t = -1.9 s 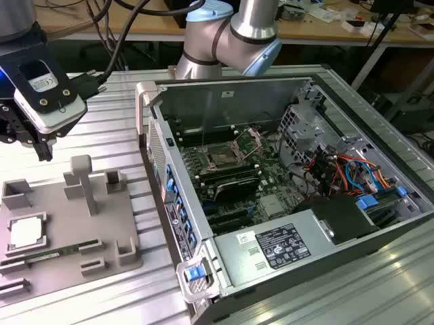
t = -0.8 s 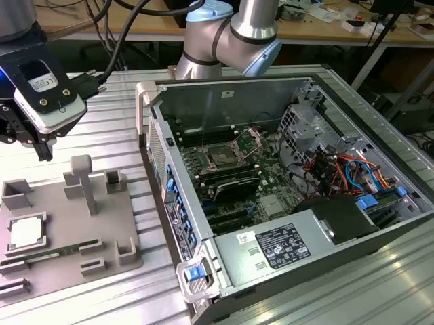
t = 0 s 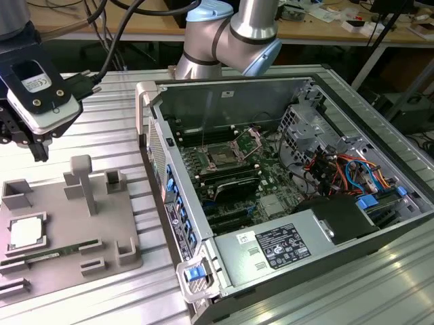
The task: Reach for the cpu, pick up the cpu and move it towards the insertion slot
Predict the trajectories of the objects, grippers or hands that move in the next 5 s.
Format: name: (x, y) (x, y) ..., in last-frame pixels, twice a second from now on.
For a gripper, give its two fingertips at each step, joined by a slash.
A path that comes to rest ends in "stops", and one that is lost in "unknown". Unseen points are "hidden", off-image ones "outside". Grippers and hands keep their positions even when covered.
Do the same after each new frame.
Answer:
gripper: (47, 163)/(47, 163) (44, 163)/(44, 163) (43, 163)/(42, 163) (43, 163)/(42, 163) (43, 163)/(42, 164) (41, 164)/(41, 164) (39, 164)/(39, 164) (39, 164)/(39, 164) (39, 164)/(38, 164) (37, 164)/(37, 164) (30, 166)/(29, 166)

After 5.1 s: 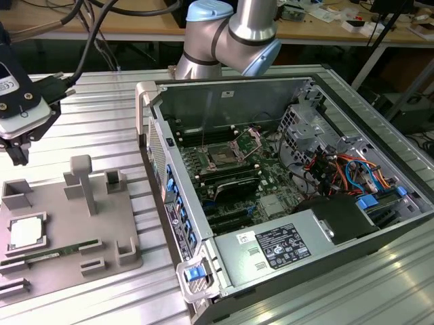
gripper: (28, 166)/(28, 166) (21, 169)/(21, 169) (13, 172)/(13, 172) (4, 175)/(4, 175) outside outside outside outside (1, 178)/outside (13, 175)/outside (18, 173)/outside

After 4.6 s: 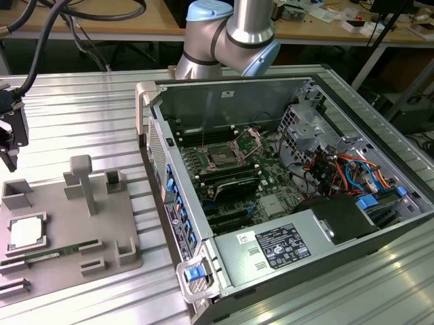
gripper: (16, 174)/outside (18, 173)/outside (19, 175)/outside (20, 176)/outside (22, 180)/outside (24, 182)/outside (26, 185)/outside (27, 187)/outside (28, 189)/outside (30, 191)/outside (32, 195)/outside

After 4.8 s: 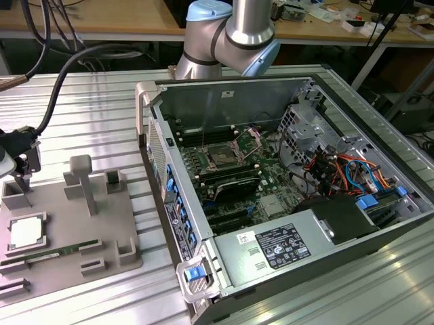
gripper: (31, 193)/outside (33, 196)/outside (35, 199)/outside (35, 199)/outside (35, 200)/outside (35, 200)/outside (38, 206)/outside stops

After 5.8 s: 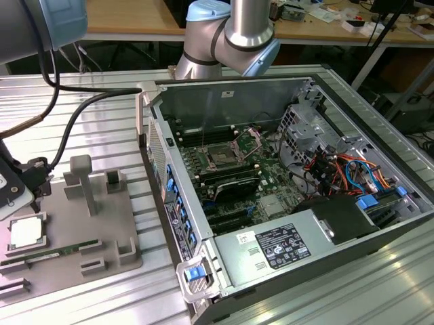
gripper: (42, 211)/outside (42, 212)/outside (43, 212)/outside (43, 212)/outside (43, 212)/outside (43, 213)/outside (45, 215)/(0, 226) (47, 219)/(3, 229) (49, 222)/(7, 232) stops

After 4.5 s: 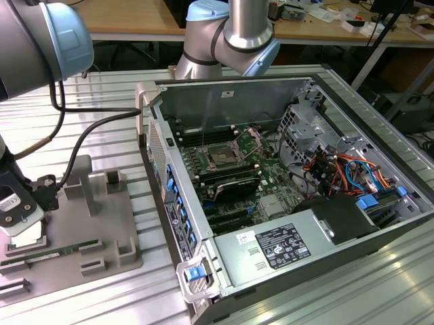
gripper: (49, 223)/(7, 233) (50, 223)/(7, 233) (50, 224)/(8, 234) (51, 226)/(9, 236) (53, 229)/(12, 239) (54, 229)/(13, 239) (54, 229)/(13, 239) (55, 229)/(11, 239) (51, 230)/(17, 239) (49, 231)/(20, 239) (49, 231)/(20, 238)

